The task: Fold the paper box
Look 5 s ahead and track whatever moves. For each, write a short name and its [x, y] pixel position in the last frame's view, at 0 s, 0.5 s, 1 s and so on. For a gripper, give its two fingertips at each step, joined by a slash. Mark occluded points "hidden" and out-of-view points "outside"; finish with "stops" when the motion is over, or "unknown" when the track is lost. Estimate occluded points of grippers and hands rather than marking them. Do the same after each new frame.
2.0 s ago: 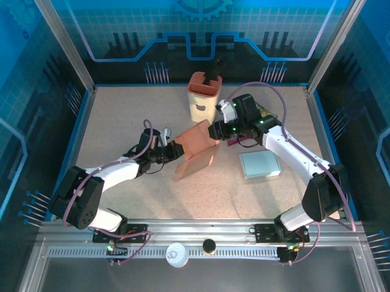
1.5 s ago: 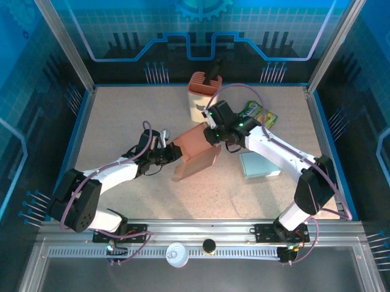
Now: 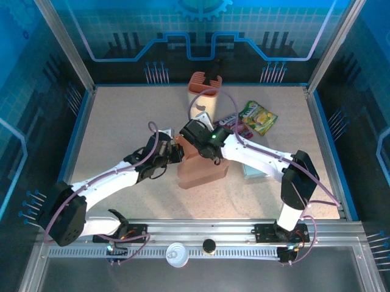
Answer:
salmon-pink paper box: [201, 160] [199, 164] [196, 170] stops
robot's left gripper: [182, 150]/[182, 150] [181, 156]/[181, 156] [182, 159]/[184, 158] [182, 159]/[183, 159] [181, 159]/[182, 159] [175, 156]/[183, 155] [177, 156]/[178, 156] [173, 157]/[180, 156] [175, 160]/[183, 159] [179, 167]/[183, 167] [178, 165]/[182, 165]
robot's right gripper: [215, 133]/[216, 132] [215, 140]/[215, 140] [213, 145]/[213, 145] [211, 146]/[211, 146] [210, 146]/[211, 146] [211, 148]/[211, 147] stops

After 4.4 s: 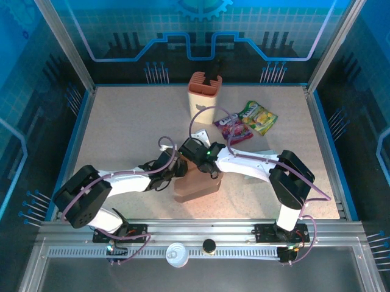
salmon-pink paper box: [198, 174] [196, 174] [199, 166] [203, 159] [204, 158] [205, 157] [206, 157] [206, 157] [207, 158] stops
robot's left gripper: [179, 165]/[184, 165] [180, 165]/[181, 164] [174, 163]/[185, 162] [165, 155]/[176, 154] [161, 168]/[169, 168] [178, 179]/[184, 179] [185, 175]/[191, 174] [187, 169]/[194, 168] [186, 169]/[193, 168] [180, 167]/[188, 167] [173, 170]/[181, 170]
robot's right gripper: [211, 150]/[211, 150] [211, 150]/[211, 150] [212, 151]/[212, 151] [224, 158]/[224, 158] [227, 169]/[227, 169] [218, 176]/[219, 179] [216, 154]/[225, 163] [194, 143]/[205, 143] [189, 149]/[194, 148] [194, 145]/[194, 145] [209, 136]/[209, 136]

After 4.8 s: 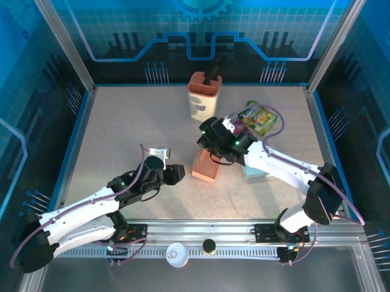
salmon-pink paper box: [207, 161] [206, 162] [205, 162] [206, 162] [204, 160] [203, 158] [202, 155] [201, 150] stops
robot's left gripper: [175, 168]/[184, 168] [173, 171]/[182, 172] [173, 172]/[183, 174] [178, 167]/[188, 170] [176, 164]/[187, 166] [177, 156]/[186, 157] [178, 152]/[185, 152] [180, 153]/[185, 153] [181, 152]/[186, 152] [180, 154]/[186, 154] [180, 155]/[186, 155]
robot's right gripper: [206, 140]/[206, 140] [213, 142]/[213, 142] [209, 137]/[213, 143] [218, 120]/[226, 123] [225, 162]/[232, 162] [219, 161]/[227, 161] [215, 152]/[222, 152] [217, 155]/[220, 155] [216, 154]/[216, 154] [216, 158]/[223, 157] [215, 152]/[221, 151]

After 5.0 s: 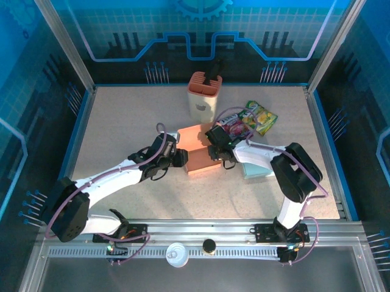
robot's left gripper: [180, 155]/[186, 155] [179, 155]/[186, 155] [176, 154]/[183, 154] [168, 152]/[178, 152] [170, 143]/[181, 145] [172, 140]/[183, 143] [176, 140]/[182, 142] [175, 138]/[182, 141] [171, 135]/[181, 139] [175, 129]/[185, 134] [164, 133]/[174, 137]
robot's right gripper: [215, 151]/[220, 151] [219, 151]/[219, 151] [219, 156]/[219, 156] [213, 155]/[223, 154] [223, 144]/[236, 141] [219, 145]/[229, 141] [220, 143]/[225, 141] [222, 142]/[224, 141] stops

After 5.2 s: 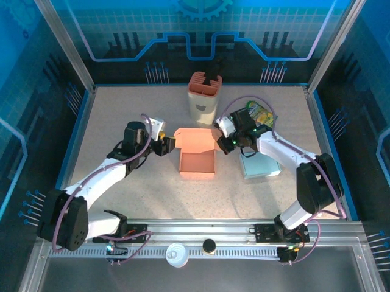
salmon-pink paper box: [197, 152] [196, 153] [196, 152] [197, 151] [198, 151] [197, 149] [197, 149] [199, 153] [203, 158] [206, 161] [209, 164]
robot's left gripper: [164, 135]/[175, 139] [168, 139]/[177, 145] [175, 137]/[180, 140] [178, 141]/[180, 142] [181, 141]/[181, 141] [180, 131]/[180, 131] [183, 137]/[183, 137] [185, 141]/[185, 142] [189, 147]/[189, 147] [190, 148]/[191, 148] [192, 151]/[192, 151]
robot's right gripper: [219, 143]/[219, 143] [217, 144]/[217, 144] [217, 144]/[217, 144] [217, 144]/[217, 144] [217, 144]/[217, 144] [214, 140]/[214, 140] [215, 143]/[215, 143] [216, 150]/[217, 150] [209, 159]/[222, 156] [217, 165]/[228, 166] [225, 147]/[228, 159]

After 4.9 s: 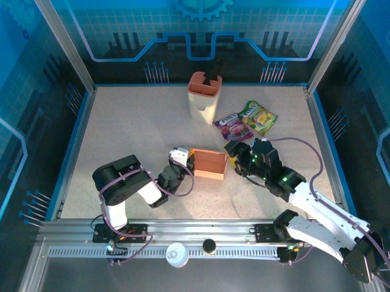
salmon-pink paper box: [209, 164] [210, 165] [211, 166] [211, 164] [209, 162] [209, 161] [205, 163] [202, 164] [200, 165] stops
robot's left gripper: [192, 151]/[192, 151] [193, 152]/[193, 152] [194, 153]/[194, 153] [194, 153]/[194, 153] [186, 160]/[197, 164] [185, 161]/[198, 164] [168, 155]/[180, 154] [172, 164]/[183, 163] [173, 171]/[182, 171] [176, 168]/[183, 167] [178, 169]/[183, 168]
robot's right gripper: [225, 146]/[229, 157] [229, 150]/[229, 163] [220, 150]/[220, 160] [214, 154]/[214, 158] [213, 158]/[213, 158] [214, 161]/[214, 161] [215, 164]/[215, 164] [206, 173]/[206, 173] [205, 176]/[208, 182] [213, 168]/[220, 179] [212, 171]/[219, 182]

